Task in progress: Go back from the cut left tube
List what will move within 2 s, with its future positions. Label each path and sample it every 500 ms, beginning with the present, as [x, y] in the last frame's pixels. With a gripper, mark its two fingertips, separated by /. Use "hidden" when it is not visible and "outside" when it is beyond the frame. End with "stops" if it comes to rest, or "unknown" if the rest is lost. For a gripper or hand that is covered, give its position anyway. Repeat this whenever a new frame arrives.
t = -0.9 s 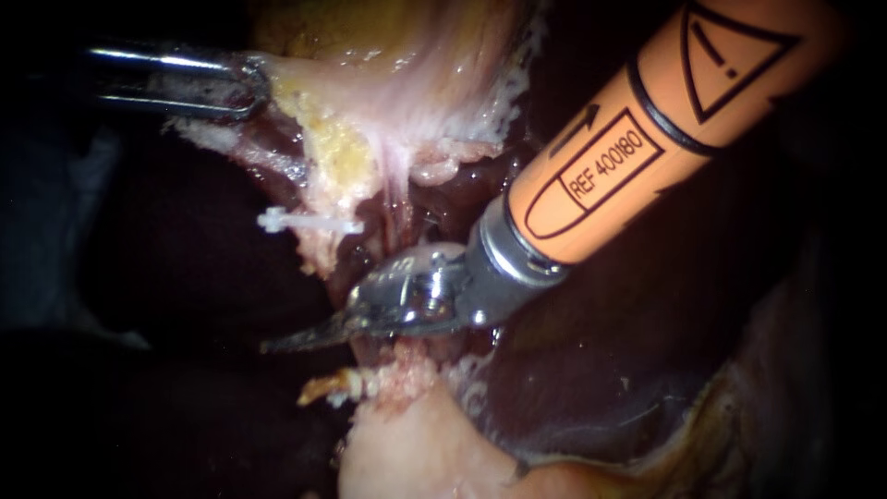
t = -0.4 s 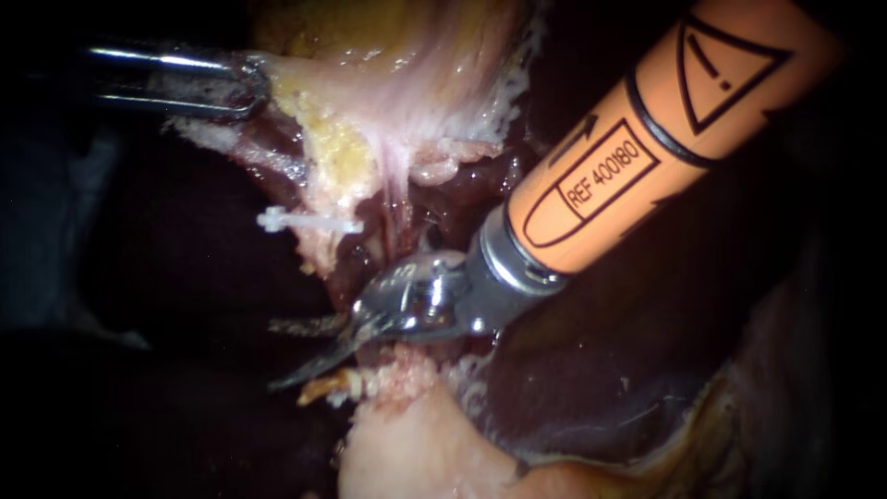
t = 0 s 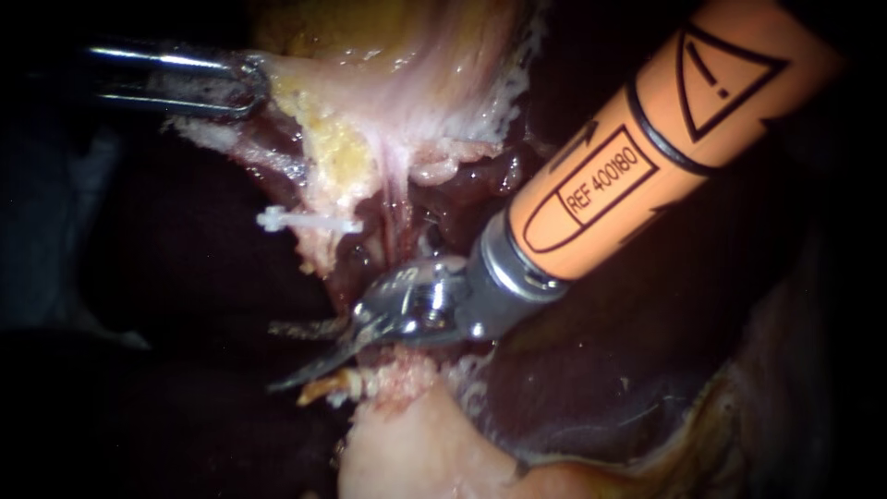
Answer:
left gripper: [266, 73]/[262, 98] [265, 73]/[261, 98] [271, 79]/[268, 103] [278, 85]/[274, 109] [284, 90]/[281, 114]
right gripper: [269, 328]/[266, 388] [376, 308]/[377, 391] [437, 284]/[442, 368] [499, 261]/[507, 346] [561, 237]/[572, 323]

